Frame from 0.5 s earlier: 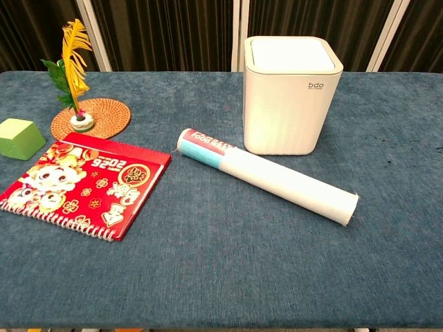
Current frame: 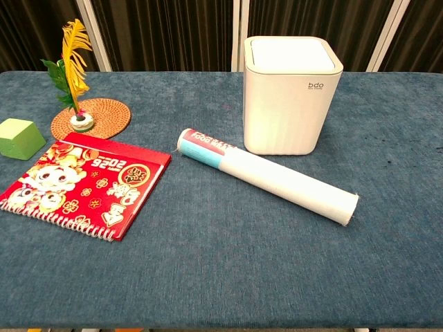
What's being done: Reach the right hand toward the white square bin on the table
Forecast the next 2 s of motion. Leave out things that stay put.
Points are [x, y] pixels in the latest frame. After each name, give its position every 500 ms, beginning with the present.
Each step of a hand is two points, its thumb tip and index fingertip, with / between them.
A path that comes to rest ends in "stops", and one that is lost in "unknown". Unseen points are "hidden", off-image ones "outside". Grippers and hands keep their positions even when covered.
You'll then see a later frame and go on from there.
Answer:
white bin lid: [291, 53] [291, 53] [288, 54] [293, 28] [287, 25]
right robot hand: outside [388, 68]/[348, 19] [317, 92]/[289, 66] [352, 49]/[350, 0] outside

